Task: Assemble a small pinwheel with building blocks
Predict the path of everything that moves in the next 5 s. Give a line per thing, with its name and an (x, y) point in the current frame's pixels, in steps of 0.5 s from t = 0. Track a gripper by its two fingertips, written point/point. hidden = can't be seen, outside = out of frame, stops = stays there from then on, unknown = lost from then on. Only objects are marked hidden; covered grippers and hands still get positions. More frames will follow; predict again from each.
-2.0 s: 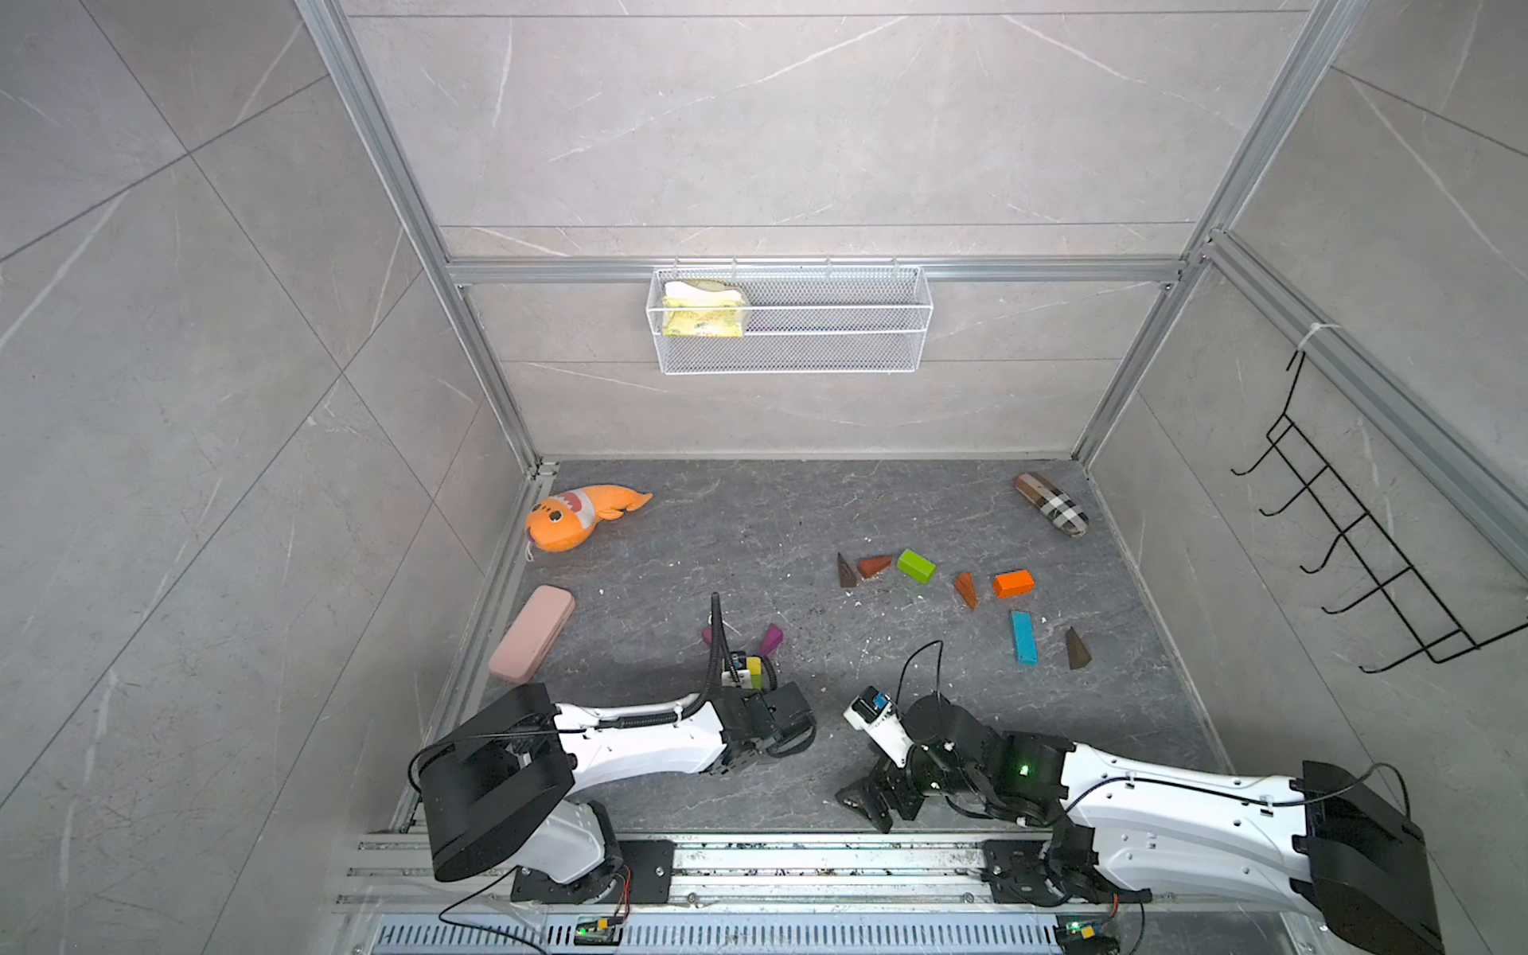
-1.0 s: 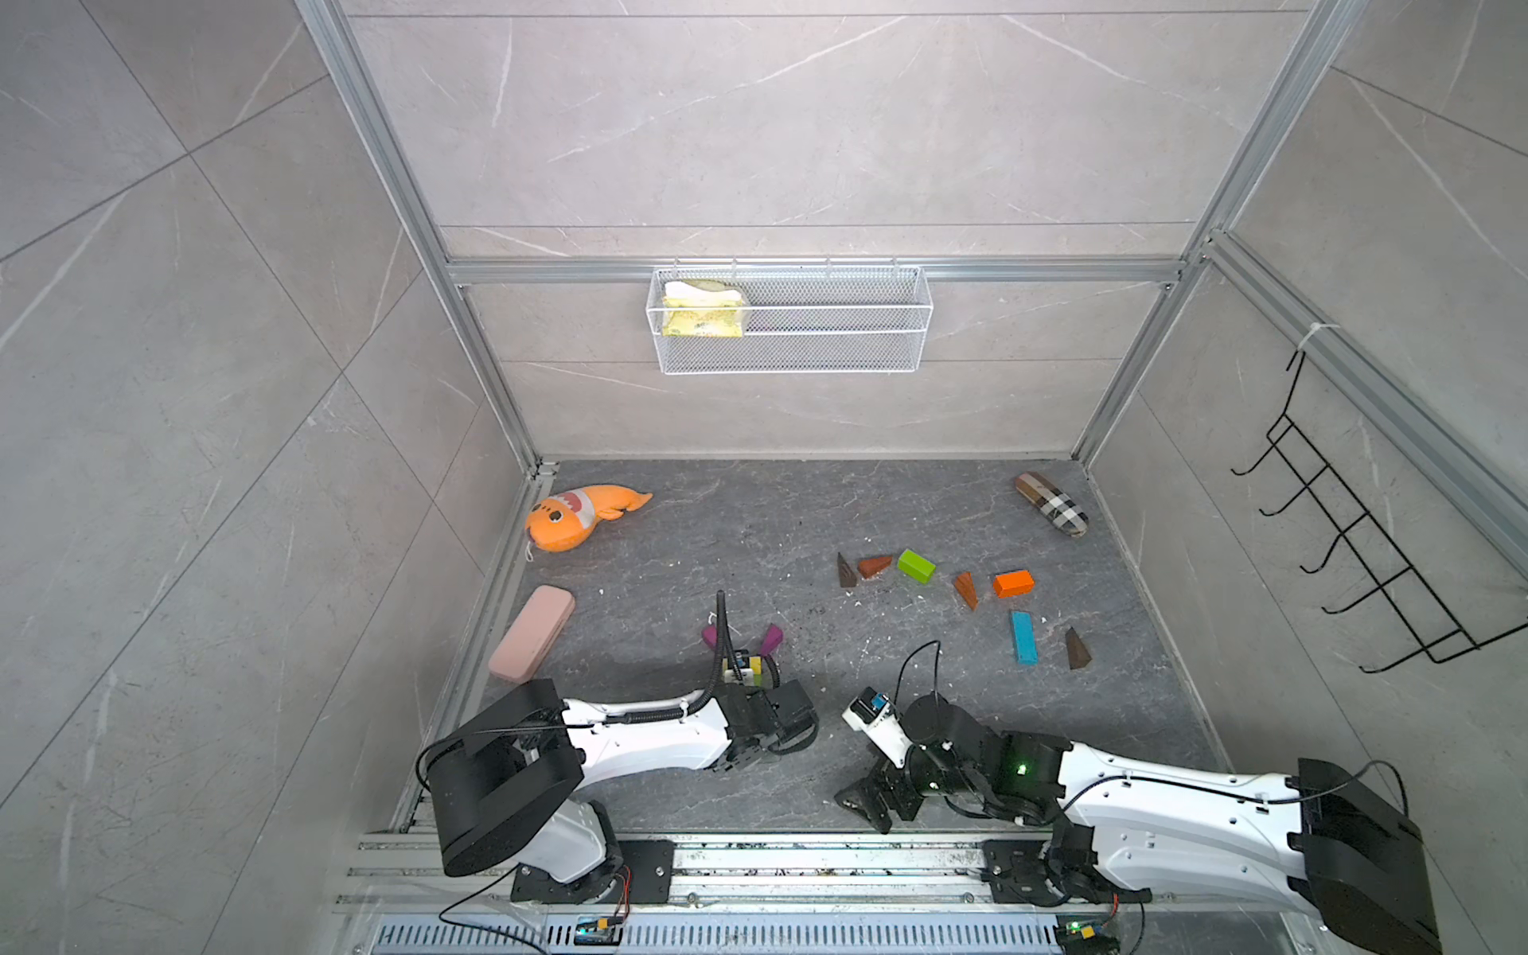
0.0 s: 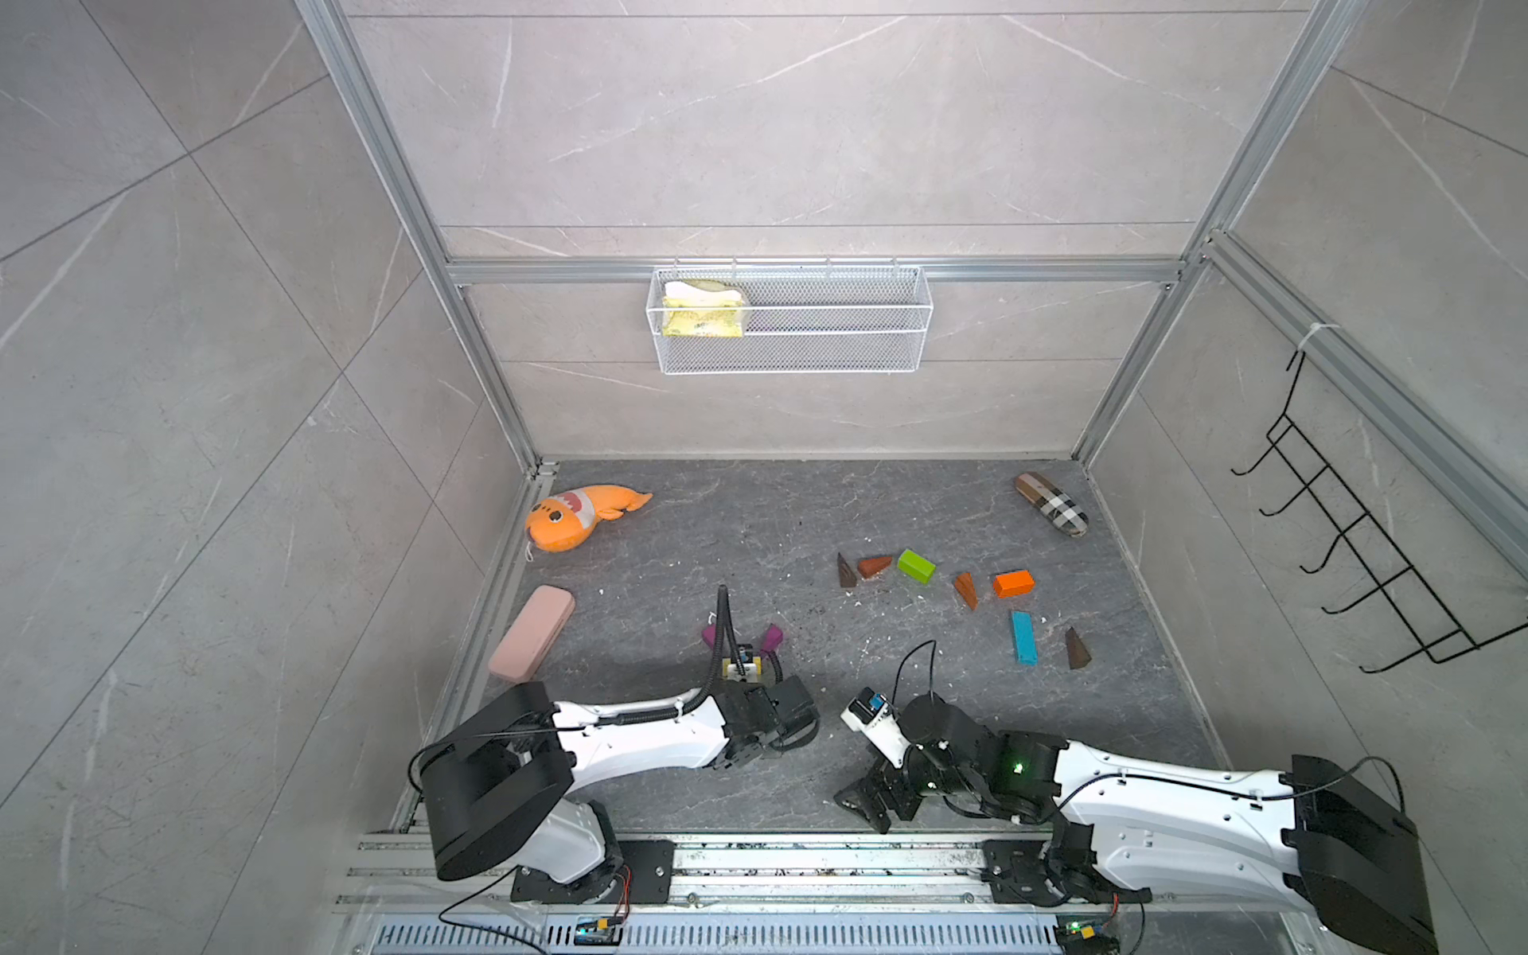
robot's left gripper: (721, 727)/(763, 725) (714, 674)/(780, 679) (711, 620)/(768, 622) (749, 560)/(800, 580) (762, 580)/(807, 607) (755, 568)/(802, 597) (755, 568)/(802, 597) (757, 577)/(803, 606) (746, 625)/(791, 654) stops
robot's right gripper: (836, 800)/(869, 752) (824, 754)/(862, 710) (850, 638)/(902, 616) (914, 550)/(959, 565) (910, 534)/(950, 556) (900, 551)/(939, 571) (903, 559)/(934, 574) (898, 592)/(931, 598) (871, 633)/(904, 628) (876, 664)/(912, 660) (872, 666)/(908, 665)

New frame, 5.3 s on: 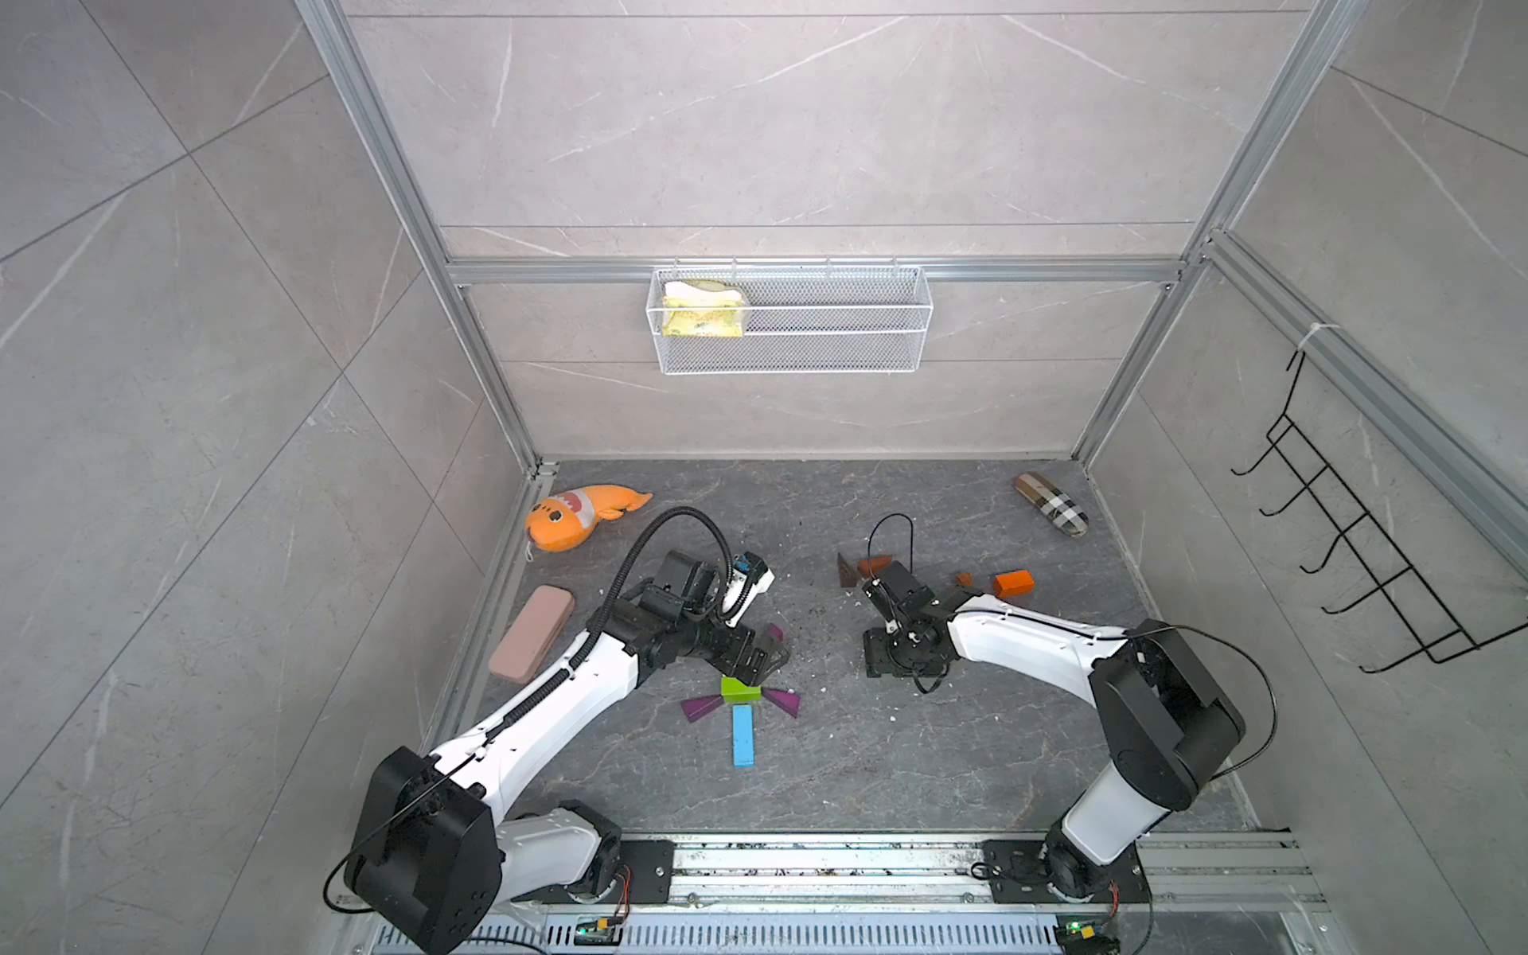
robot's left gripper: (741, 628)/(785, 658) (741, 628)/(786, 658) (744, 628)/(788, 659) (747, 628)/(790, 660) (747, 629)/(790, 660) (748, 630)/(790, 661) (748, 630)/(791, 661) (748, 629)/(791, 661) (729, 620)/(778, 648) (710, 657)/(762, 671) (683, 649)/(737, 652)
robot's right gripper: (869, 664)/(907, 664) (868, 657)/(927, 655) (932, 557)/(987, 548) (977, 557)/(1029, 548) (989, 574)/(1040, 566) (992, 579)/(1032, 574) (992, 586)/(1029, 582) (996, 592)/(1029, 594) (933, 629)/(971, 630) (890, 699)/(929, 698) (875, 703)/(913, 703)

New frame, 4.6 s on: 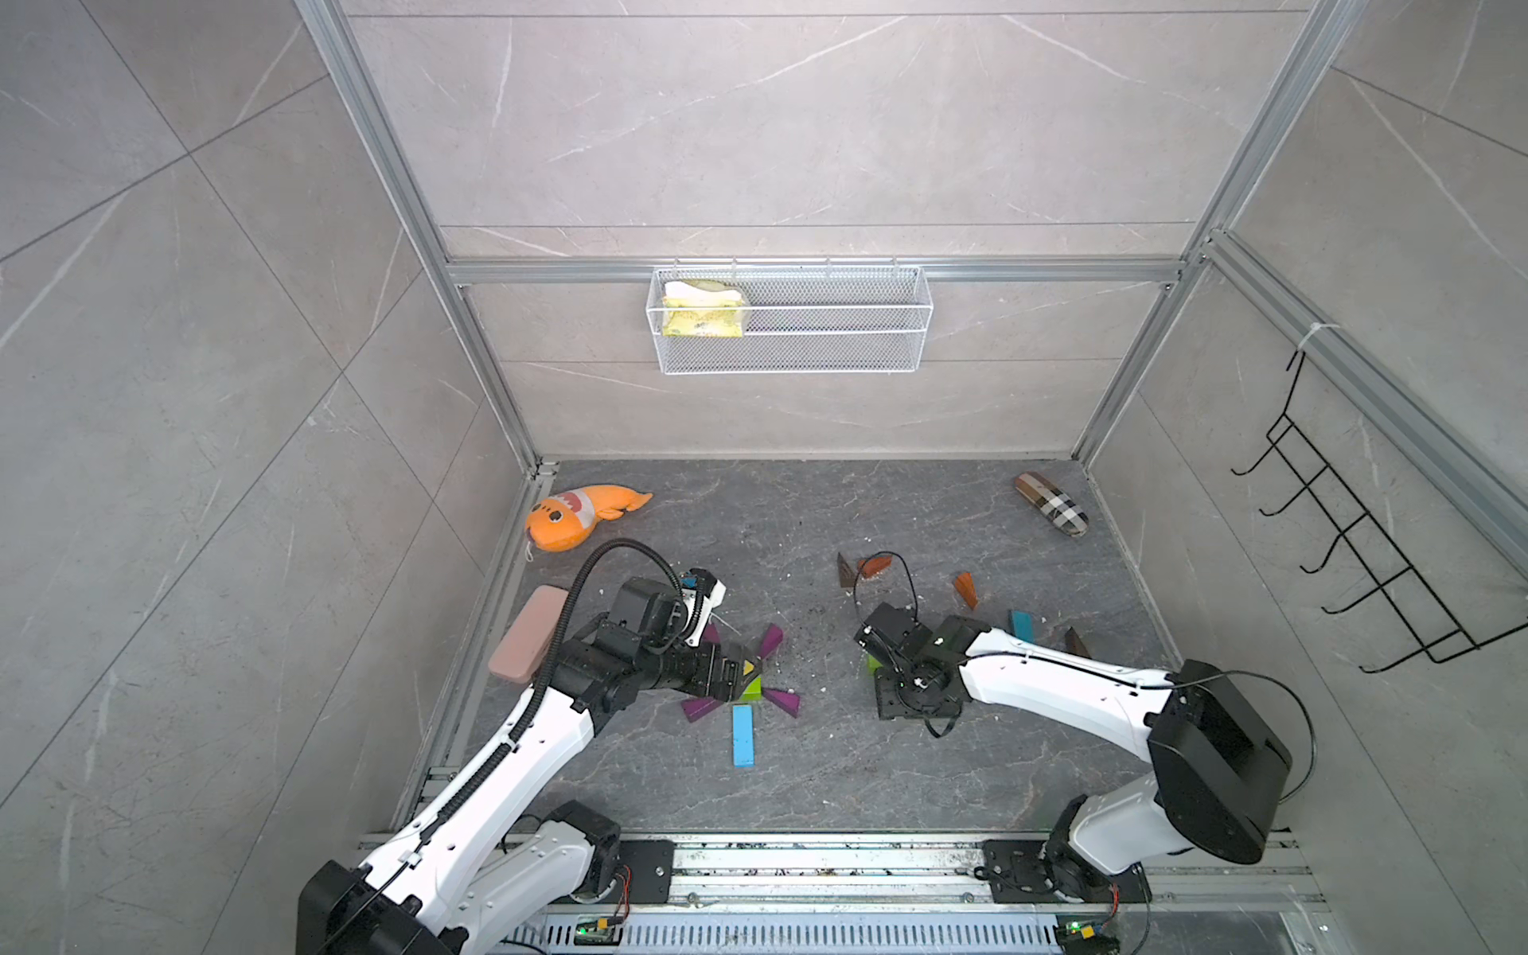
robot's left gripper: (706, 655)/(758, 667) (684, 649)/(737, 652) (686, 647)/(738, 649) (688, 644)/(739, 647) (686, 643)/(737, 644) (687, 644)/(738, 644) (705, 625)/(754, 630) (793, 563)/(830, 570) (824, 565)/(860, 571) stops
robot's right gripper: (886, 703)/(925, 701) (873, 700)/(910, 700) (869, 688)/(906, 689) (872, 684)/(910, 686) (870, 680)/(909, 683) (866, 683)/(917, 684) (862, 638)/(923, 638) (889, 623)/(943, 620) (874, 644)/(921, 631) stops

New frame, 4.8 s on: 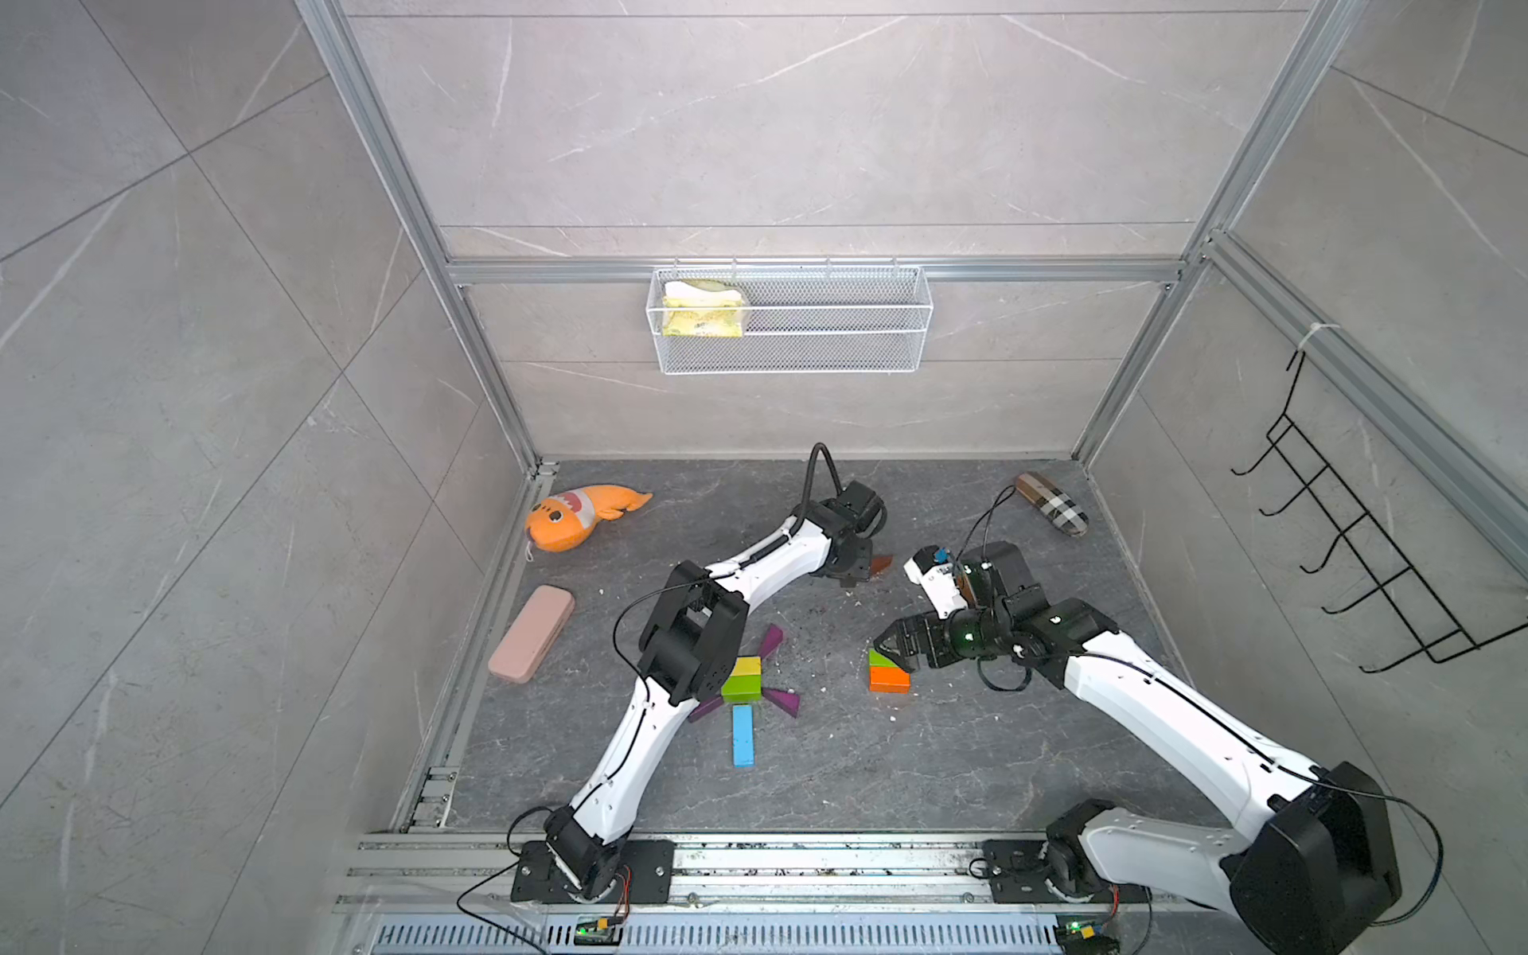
dark brown wedge block: (845, 571) (845, 572) (845, 573) (839, 576) (834, 584) (848, 606) (851, 622) stops
robot's left gripper: (830, 565)/(861, 568) (827, 573)/(851, 576) (829, 575)/(847, 579) (827, 586)/(838, 592) (823, 578)/(826, 590) (847, 604)/(843, 616) (853, 616)/(848, 628) (848, 622)/(843, 633) stops
robot's right gripper: (876, 645)/(921, 631) (876, 648)/(921, 635) (877, 649)/(923, 636) (882, 651)/(927, 640) (890, 665)/(934, 657) (894, 668)/(938, 664) stops

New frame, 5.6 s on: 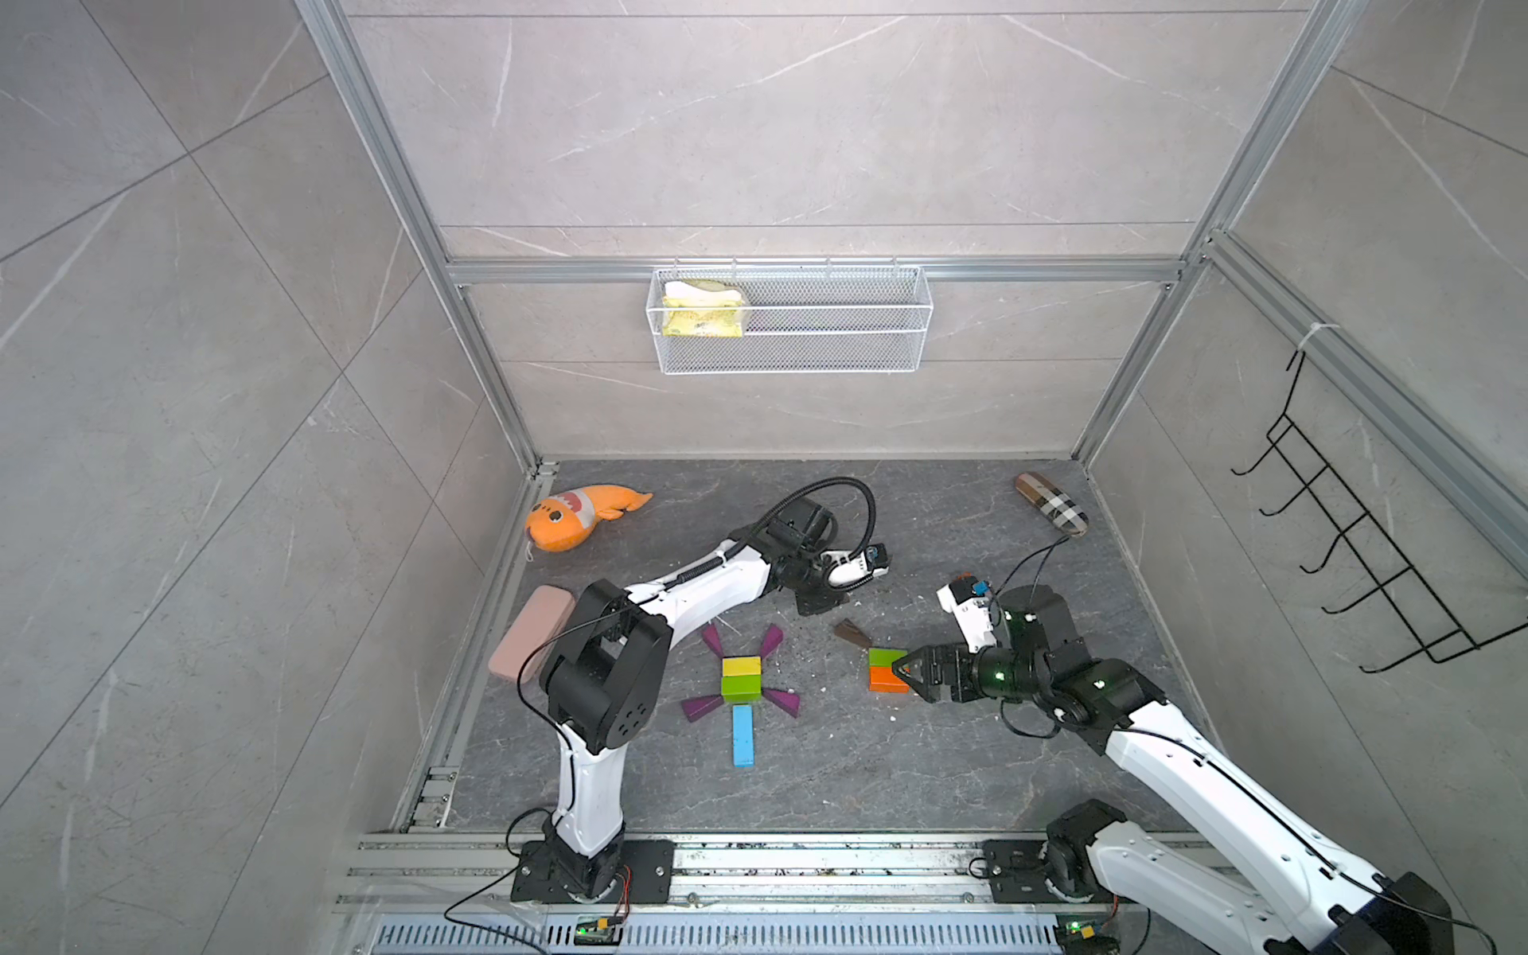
robot's left gripper: (843, 583)/(847, 602) (832, 614)/(838, 633) (833, 620)/(838, 637) (838, 615)/(843, 631) (840, 619)/(845, 635) (838, 621)/(843, 639) (818, 592)/(831, 626) (805, 598)/(829, 659) (803, 605)/(826, 667) (803, 607)/(825, 668) (782, 605)/(815, 663)
robot's right gripper: (893, 667)/(936, 661) (892, 661)/(935, 655) (891, 663)/(935, 657) (891, 663)/(935, 658) (891, 664)/(935, 658) (909, 623)/(959, 626) (940, 572)/(987, 577) (948, 573)/(986, 575) (950, 578)/(974, 579) (954, 578)/(969, 578) (948, 607)/(961, 611)

